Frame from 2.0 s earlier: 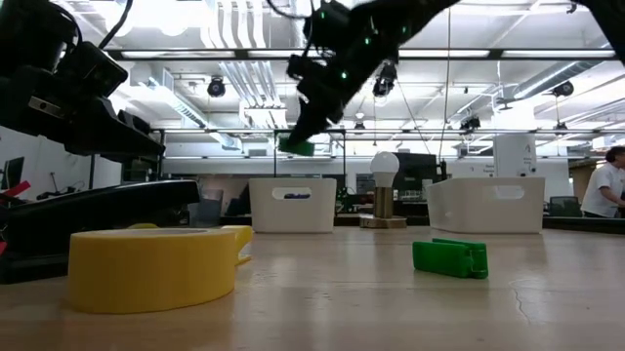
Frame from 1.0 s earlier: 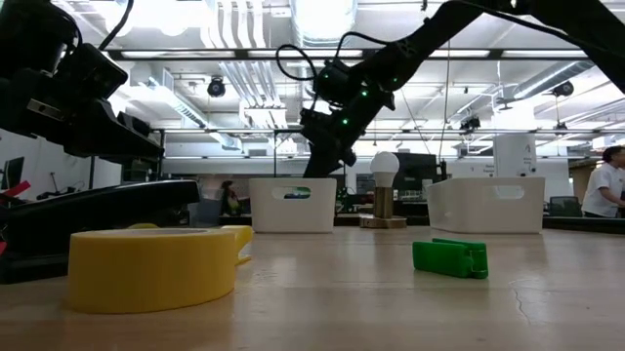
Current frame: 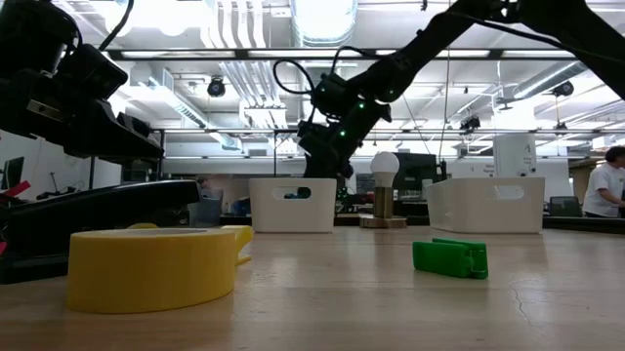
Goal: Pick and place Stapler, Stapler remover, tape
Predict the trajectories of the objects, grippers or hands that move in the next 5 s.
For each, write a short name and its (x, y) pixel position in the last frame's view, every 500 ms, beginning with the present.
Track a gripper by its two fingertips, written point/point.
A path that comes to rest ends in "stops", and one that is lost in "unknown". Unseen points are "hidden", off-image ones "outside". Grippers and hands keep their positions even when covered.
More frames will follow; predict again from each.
yellow tape roll: (151, 269) (151, 269) (151, 269) (151, 269) (149, 270) (148, 270) (154, 268) (180, 266) (211, 203) (257, 113) (306, 160)
robot's right gripper: (298, 193)/(304, 195) (283, 142)/(289, 147) (248, 91)/(249, 102) (211, 106)/(209, 120) (172, 215)/(179, 218) (163, 214)/(170, 218) (183, 238)/(186, 237) (197, 242)/(197, 242) (215, 178)/(215, 178) (258, 105)/(258, 105) (307, 152)/(307, 152)

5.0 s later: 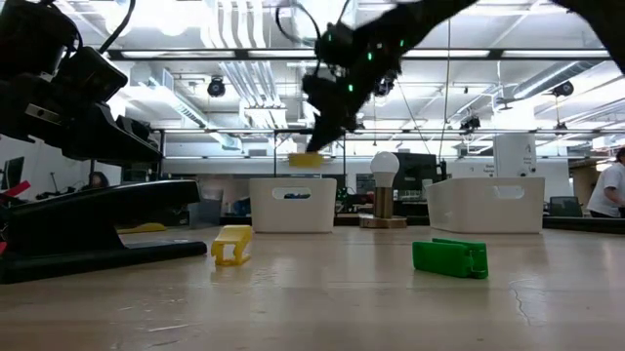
yellow tape roll: (306, 160) (300, 200) hidden hidden hidden hidden hidden hidden hidden hidden hidden
robot's right gripper: (307, 152)/(307, 152) (305, 194)/(306, 194) (305, 198)/(307, 199) (304, 173)/(308, 175) (322, 120)/(321, 127) (388, 127)/(382, 133) (430, 170)/(423, 169) (390, 149)/(389, 149) (474, 149)/(469, 154) (448, 177)/(444, 205) (469, 267)/(467, 277)

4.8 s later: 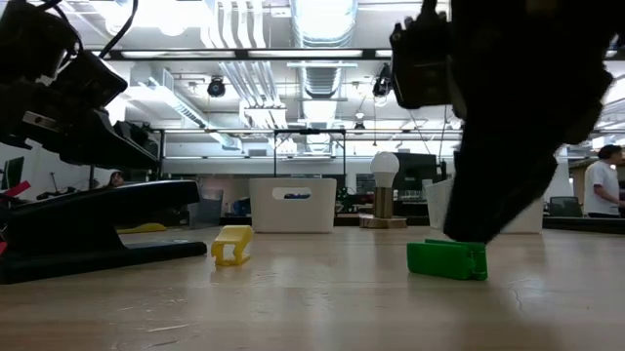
green staple remover: (447, 259) (438, 258) (412, 253) (371, 221) (323, 149) (293, 103) (287, 93) (282, 89) (277, 87) (277, 87) (254, 112)
robot's left gripper: (155, 165)/(153, 165) (154, 167)/(152, 167) (154, 167)/(152, 167) (160, 152)/(158, 151) (179, 89)/(178, 86) (216, 67)/(214, 52) (252, 84)/(252, 49) (273, 100)/(276, 67) (275, 96)/(277, 75) (276, 93)/(277, 79) (246, 116)/(251, 107)
robot's right gripper: (457, 230)/(459, 252) (460, 291)/(455, 285) (420, 271)/(418, 264) (396, 260)/(395, 255) (350, 193)/(350, 188) (291, 101)/(292, 96) (295, 101)/(296, 95) (290, 92)/(292, 86) (289, 94)/(291, 88) (288, 97)/(291, 89) (311, 123)/(317, 105)

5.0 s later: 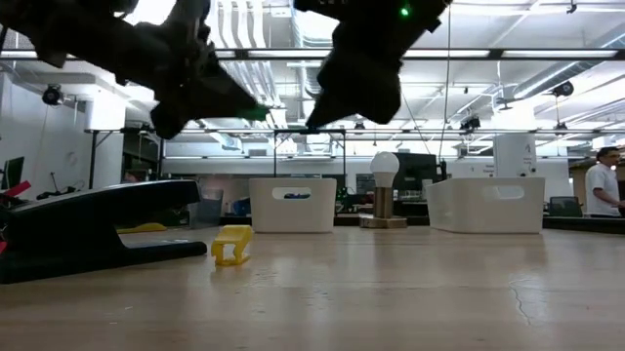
green staple remover: (254, 112) hidden hidden hidden hidden hidden hidden hidden hidden (200, 147) (181, 148)
robot's left gripper: (246, 116)/(251, 107) (178, 120)/(187, 119) (170, 150)/(173, 150) (168, 178)/(174, 175) (112, 199)/(122, 202) (116, 220)/(126, 224) (126, 230)/(137, 232) (134, 230)/(139, 230) (140, 233)/(140, 233) (186, 178)/(186, 178) (169, 136)/(169, 136)
robot's right gripper: (311, 123)/(317, 105) (322, 145)/(329, 127) (324, 150)/(330, 131) (336, 165)/(340, 144) stops

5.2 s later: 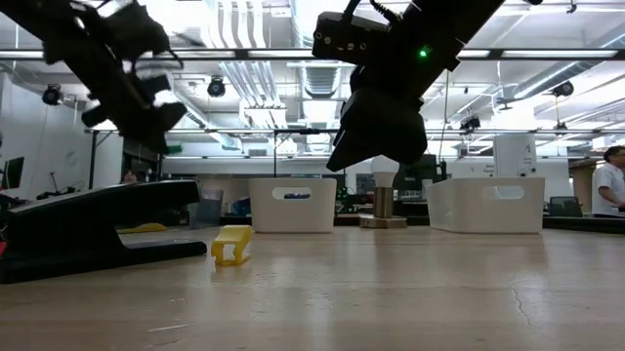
green staple remover: (169, 149) (169, 178) hidden hidden hidden hidden hidden hidden hidden hidden hidden
black stapler: (98, 230) (98, 230) (98, 230) (98, 230) (98, 230) (98, 230) (96, 229) (93, 227) (113, 211) (152, 148) (159, 130)
robot's left gripper: (164, 155)/(164, 155) (167, 189)/(167, 189) (173, 195)/(179, 195) (207, 144)/(214, 131) (184, 114)/(191, 93) (180, 138)/(188, 110) (172, 192)/(188, 163) (162, 229)/(178, 209) (181, 203)/(188, 193) (186, 138)/(197, 133) (176, 121)/(188, 120)
robot's right gripper: (332, 166)/(337, 146) (332, 166)/(337, 146) (332, 166)/(337, 146) (335, 169)/(340, 148) (363, 180)/(363, 157) stops

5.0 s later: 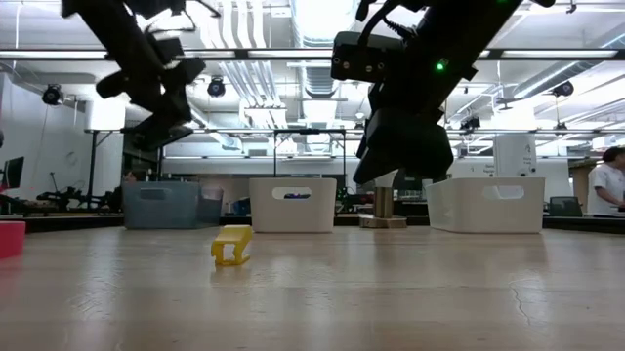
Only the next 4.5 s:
black stapler: (159, 130) (166, 175) (165, 187) (165, 200) (164, 208) stops
robot's left gripper: (176, 121)/(188, 120) (177, 156)/(188, 155) (170, 192)/(182, 194) (165, 200)/(178, 203) (188, 160)/(201, 161) (222, 115)/(224, 111) (231, 133)/(219, 132) (255, 151)/(232, 155) (249, 194)/(209, 210) (252, 215)/(213, 233)
robot's right gripper: (359, 178)/(361, 157) (358, 178)/(360, 156) (358, 178)/(360, 156) (358, 178)/(360, 156) (358, 178)/(360, 156) (374, 183)/(373, 160) (408, 182)/(406, 160) (403, 180)/(401, 163) (423, 139)/(419, 138) (426, 120)/(422, 124)

